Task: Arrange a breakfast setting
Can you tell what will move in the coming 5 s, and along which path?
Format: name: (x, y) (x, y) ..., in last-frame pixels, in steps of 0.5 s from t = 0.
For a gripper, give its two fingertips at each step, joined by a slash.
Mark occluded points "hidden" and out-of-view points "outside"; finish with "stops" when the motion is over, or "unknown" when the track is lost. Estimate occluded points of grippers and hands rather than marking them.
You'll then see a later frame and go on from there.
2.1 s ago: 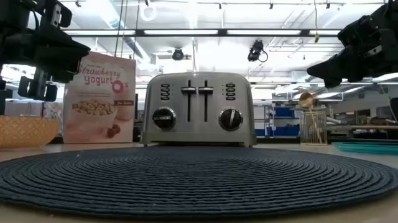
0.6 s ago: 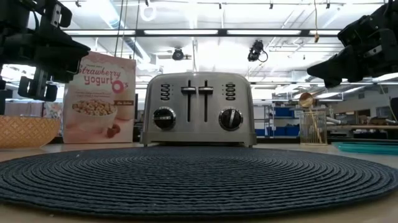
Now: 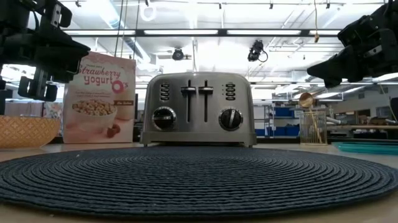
round dark woven placemat: (192, 177) (192, 177) (192, 177) (192, 177) (192, 177) (192, 177) (192, 177) (192, 177) (189, 176) (185, 174) (183, 174)
robot's left gripper: (88, 52)/(89, 50) (101, 64)/(101, 61) (104, 47)/(103, 46) (104, 27)/(103, 25) outside outside outside outside stops
robot's right gripper: (305, 72)/(304, 73) (305, 72)/(304, 73) (303, 64)/(302, 64) (297, 40)/(297, 41) (298, 31)/(297, 31) (288, 13)/(288, 13) (326, 48)/(326, 49) (352, 120)/(360, 114) (365, 148)/(369, 139) (365, 150)/(367, 147) (360, 144)/(360, 143)

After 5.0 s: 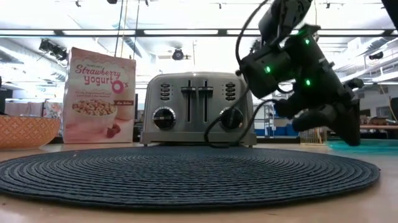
translucent teal plate: (371, 146) (320, 108) (202, 59) (95, 94) (59, 153) (57, 162) (58, 162) (66, 162) stops
orange patterned bowl: (20, 132) (20, 132) (20, 132) (20, 132) (20, 132) (20, 132) (20, 132) (20, 132) (20, 132) (20, 132) (25, 121)
round dark woven placemat: (183, 174) (183, 174) (183, 174) (183, 174) (183, 174) (183, 174) (184, 174) (195, 175) stops
robot's left gripper: outside outside outside outside outside outside outside outside (62, 34)/(64, 29) (25, 104)/(38, 103) (28, 127)/(35, 129)
robot's right gripper: (360, 144)/(360, 143) (315, 88)/(315, 88) (263, 51)/(263, 51) (154, 115)/(154, 115) (158, 139)/(148, 133) (215, 102)/(205, 103) (261, 167)/(251, 164) (258, 146)/(247, 145) (221, 25)/(223, 37) outside outside

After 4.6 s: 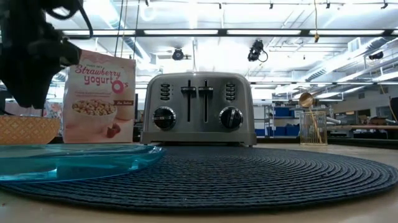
orange patterned bowl: (20, 132) (26, 118) (32, 104) (62, 83) (159, 71) (196, 107) (197, 125) (198, 130) stops
robot's left gripper: (27, 109)/(39, 109) (27, 128)/(33, 131) (27, 134)/(28, 134) (58, 56)/(56, 54) (152, 69)/(150, 69) (173, 121)/(170, 121) (173, 126)/(168, 126) (170, 114)/(160, 114) (115, 23)/(104, 3) outside outside

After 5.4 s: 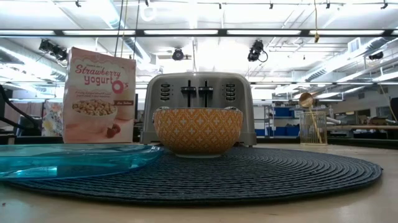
red translucent cup: hidden hidden hidden hidden hidden hidden hidden (130, 24) (205, 51) (222, 99) (225, 109)
robot's left gripper: outside outside outside outside outside outside outside outside (197, 28)/(196, 27) (211, 86)/(210, 86) (207, 96)/(206, 96)
robot's right gripper: outside outside outside outside outside outside outside outside outside/(336, 6) (355, 7)/(352, 23) (339, 12)/(338, 26)

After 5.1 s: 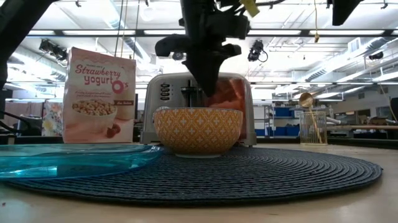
red translucent cup: (226, 110) (226, 110) (225, 113) (224, 116) (224, 117) (224, 117) (224, 117) (224, 117) (230, 112) (247, 107) (258, 113)
robot's left gripper: (212, 94)/(211, 95) (210, 94)/(208, 94) (209, 97)/(207, 97) (211, 96)/(206, 96) (208, 87)/(197, 87) (158, 40)/(151, 33) outside outside stops
robot's right gripper: (338, 13)/(337, 27) (333, 8)/(332, 24) (331, 6)/(331, 24) (315, 7)/(316, 26) (305, 11)/(304, 29) (281, 44)/(268, 52) (238, 78)/(229, 83) (231, 90)/(225, 92) (229, 95)/(228, 95) (261, 80)/(261, 80) (253, 88)/(253, 88)

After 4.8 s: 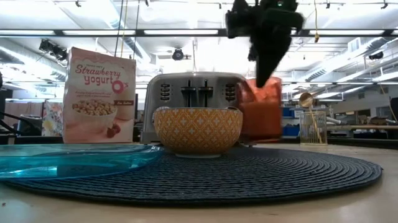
red translucent cup: (259, 110) (257, 117) stops
robot's right gripper: (259, 88)/(258, 88) (259, 97)/(259, 97) (256, 96)/(256, 97) (256, 95)/(254, 97) (236, 44)/(239, 50) (259, 24)/(268, 27) (286, 64)/(299, 63) (295, 89)/(305, 84) (299, 98)/(306, 94) (298, 100)/(305, 98) (299, 101)/(303, 100)

